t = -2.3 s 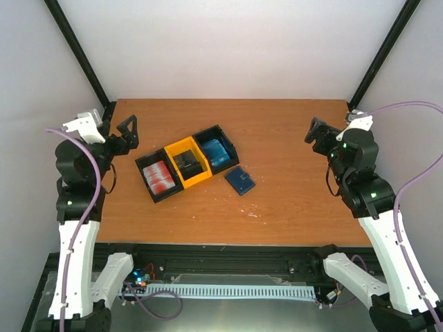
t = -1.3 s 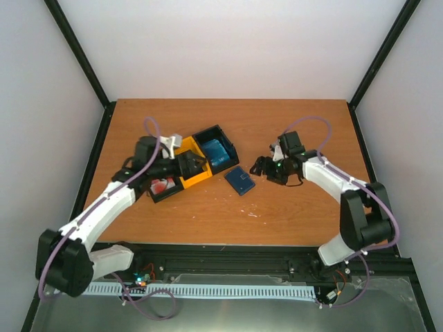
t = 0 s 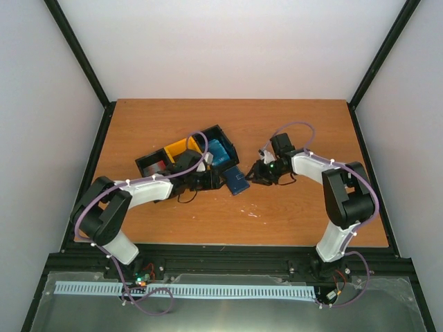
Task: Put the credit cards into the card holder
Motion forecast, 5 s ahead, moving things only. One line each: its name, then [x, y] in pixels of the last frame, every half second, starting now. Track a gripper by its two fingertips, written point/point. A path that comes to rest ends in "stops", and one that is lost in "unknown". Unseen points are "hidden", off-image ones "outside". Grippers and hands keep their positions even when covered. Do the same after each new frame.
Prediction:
blue card holder: [236, 181] [236, 181] [234, 180] [233, 177] [235, 178] [236, 181] [238, 183] [240, 162] [238, 154] [234, 149] [231, 141]
robot's left gripper: [214, 182]/[227, 180] [221, 186]/[228, 185] [224, 185]/[232, 185] [216, 168]/[233, 174] [218, 177]/[233, 197] [228, 176]/[235, 190] [236, 184]/[237, 187] [235, 159]/[236, 161] [236, 152]/[237, 155] [224, 143]/[232, 159] [225, 140]/[227, 142]
robot's right gripper: [246, 179]/[252, 181] [240, 180]/[247, 182] [241, 185]/[242, 185] [238, 171]/[239, 172] [241, 177]/[241, 177] [241, 177]/[241, 178] [237, 165]/[246, 183] [254, 145]/[266, 153] [243, 162]/[248, 153] [238, 158]/[238, 157] [236, 146]/[236, 146]

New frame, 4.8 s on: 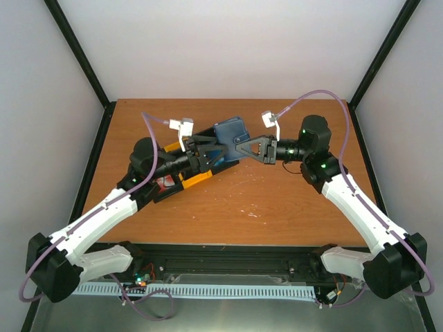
blue card holder: [232, 139] [231, 143] [233, 161] [231, 181] [229, 184] [230, 184] [233, 184] [234, 185] [236, 190] [238, 196] [237, 198]
robot's left gripper: [220, 140]/[227, 148] [226, 142]/[227, 143] [228, 163]/[230, 162] [229, 180]/[230, 180] [226, 183]/[228, 183] [227, 182]/[229, 182] [229, 183]/[231, 182] [230, 184]/[232, 184] [230, 187]/[235, 186] [223, 190]/[236, 189] [226, 186]/[240, 187]
robot's right gripper: [237, 147]/[237, 147] [235, 150]/[235, 150] [238, 169]/[250, 172] [234, 181]/[248, 185] [230, 183]/[245, 187] [244, 184]/[253, 186] [239, 177]/[255, 179] [241, 183]/[248, 185] [247, 191]/[248, 192] [255, 201]/[255, 201] [249, 195]/[249, 195]

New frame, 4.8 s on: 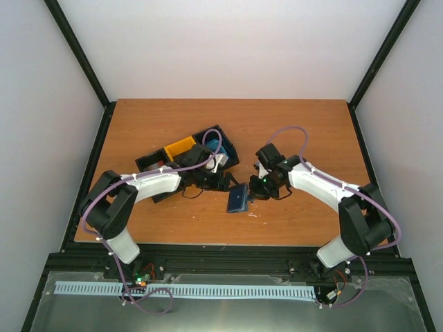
robot's left gripper: [225, 186]/[239, 186] [227, 187]/[239, 188] [223, 194]/[229, 194] [221, 197]/[225, 197] [222, 198]/[225, 198] stops
robot's right gripper: [251, 197]/[251, 197] [246, 193]/[247, 193] [255, 191]/[262, 192] [250, 183]/[256, 184] [239, 193]/[247, 194] [238, 195]/[248, 197] [233, 195]/[243, 198] [228, 195]/[235, 198] stops

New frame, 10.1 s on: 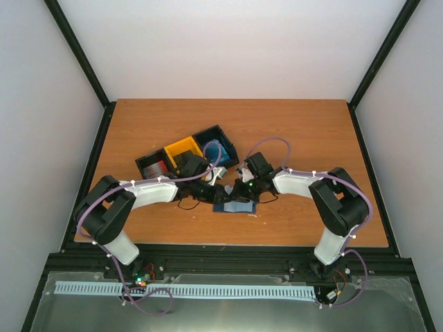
robot's left gripper: [229, 200]/[231, 200] [224, 205]/[225, 206] [222, 204]/[224, 204] [228, 202]/[230, 203] [225, 198]/[227, 198] [219, 193]/[221, 193] [223, 194]/[226, 194] [230, 193]/[233, 194] [227, 188]/[234, 189] [187, 163]/[204, 163] [159, 175]/[171, 172]
robot's right gripper: [228, 199]/[229, 199] [229, 198]/[229, 198] [242, 202]/[243, 202] [251, 200]/[251, 200] [244, 196]/[245, 196] [227, 194]/[233, 195] [229, 193]/[236, 194] [241, 187]/[248, 188] [244, 193]/[251, 194] [243, 181]/[251, 181] [239, 177]/[247, 177]

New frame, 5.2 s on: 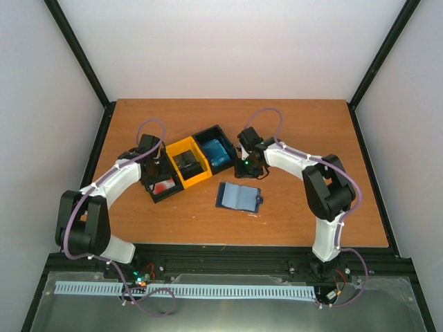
black and yellow three-bin card tray: [188, 163] [186, 162] [183, 159] [182, 157] [181, 156] [182, 156] [185, 157] [186, 158] [188, 158] stops
robot's left gripper: [156, 178]/[167, 175] [162, 180]/[172, 179] [157, 179]/[169, 177] [155, 176]/[170, 176] [159, 177]/[171, 178] [159, 175]/[173, 177] [169, 179]/[181, 181] [166, 179]/[179, 181] [167, 181]/[179, 183] [172, 183]/[180, 184] [180, 185]/[186, 185]
robot's right gripper: [235, 176]/[243, 176] [225, 170]/[233, 170] [218, 158]/[225, 158] [223, 168]/[230, 168] [221, 170]/[229, 170] [222, 172]/[229, 172] [224, 176]/[231, 176] [226, 176]/[234, 175] [229, 179]/[236, 179] stops

